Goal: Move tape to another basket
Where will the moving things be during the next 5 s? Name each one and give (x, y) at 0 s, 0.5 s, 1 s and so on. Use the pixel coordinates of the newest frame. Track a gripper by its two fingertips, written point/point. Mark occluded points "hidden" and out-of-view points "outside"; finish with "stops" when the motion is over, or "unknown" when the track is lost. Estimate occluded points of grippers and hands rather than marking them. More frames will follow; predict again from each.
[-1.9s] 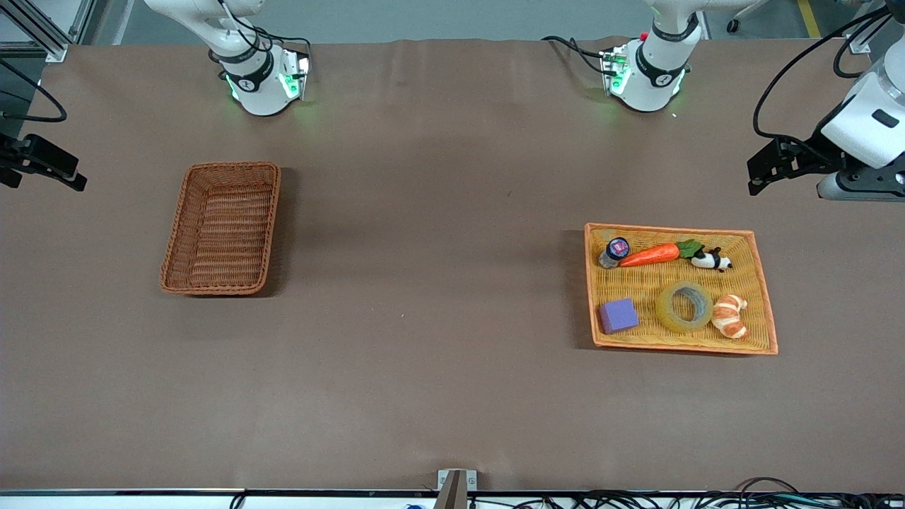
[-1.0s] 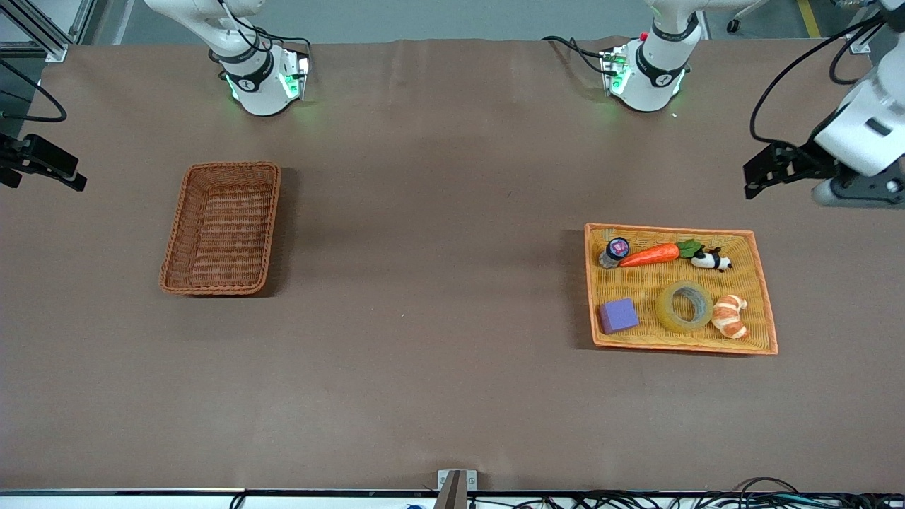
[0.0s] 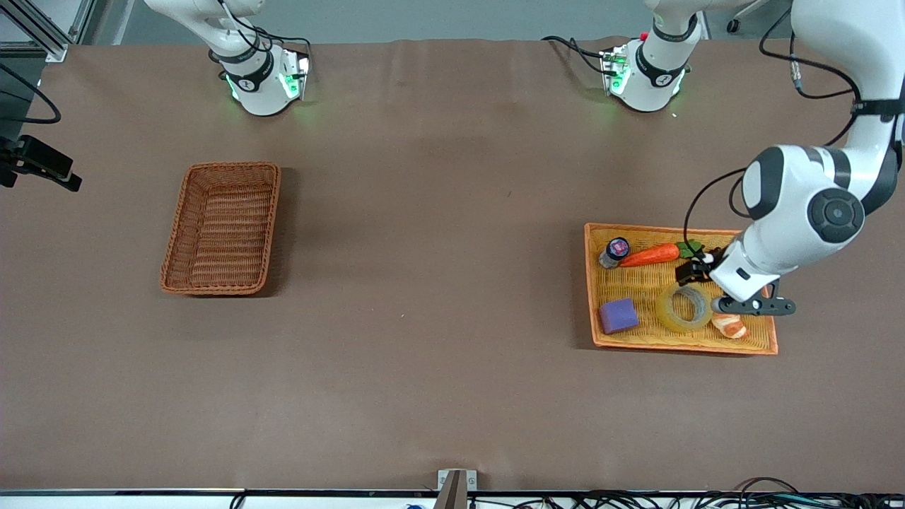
yellowish tape roll: (684, 307) (684, 307) (684, 307) (684, 306) (667, 299) (582, 275) (477, 260) (448, 262) (418, 263) stops
robot's left gripper: (681, 281)/(723, 282) (687, 299)/(719, 300) (687, 302)/(715, 301) (691, 302)/(708, 302) (697, 299)/(706, 299) (603, 270)/(613, 269) (478, 250)/(487, 249) (435, 257)/(443, 255) (429, 273)/(459, 267) (557, 290)/(606, 278) (712, 266)/(770, 259)
robot's right gripper: (16, 181)/(77, 186) (17, 182)/(78, 186) (17, 182)/(77, 186) (17, 182)/(77, 186) (17, 182)/(77, 186) (22, 187)/(82, 190) (74, 215)/(131, 213) (184, 251)/(233, 245) (258, 254)/(302, 247) (345, 258)/(384, 255) (379, 259)/(415, 258)

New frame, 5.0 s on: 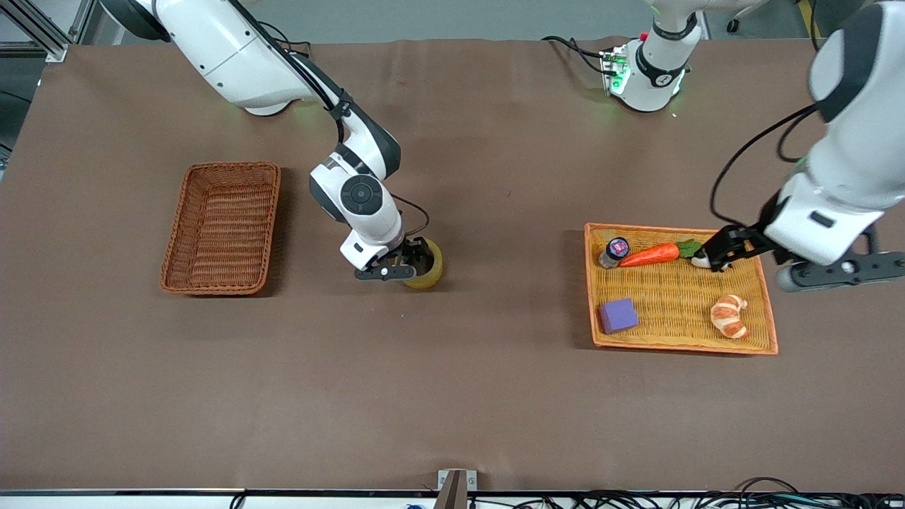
yellowish tape roll: (419, 263) (419, 263) (414, 264) (370, 265) (253, 240) (213, 227) (226, 219) (233, 221) stops
robot's left gripper: (713, 266)/(772, 259) (742, 217)/(802, 213) (743, 195)/(802, 191) (742, 194)/(802, 191) (745, 193)/(806, 190) (746, 193)/(806, 189) (747, 192)/(808, 189) (740, 190)/(800, 189) (739, 181)/(800, 185) stops
robot's right gripper: (380, 259)/(415, 258) (386, 263)/(413, 261) (395, 267)/(404, 266) (352, 268)/(361, 269) (211, 242)/(222, 241) (187, 232)/(196, 230) (201, 227)/(209, 225) (209, 229)/(220, 227) (152, 234)/(193, 227) (62, 219)/(113, 217) (17, 195)/(76, 198)

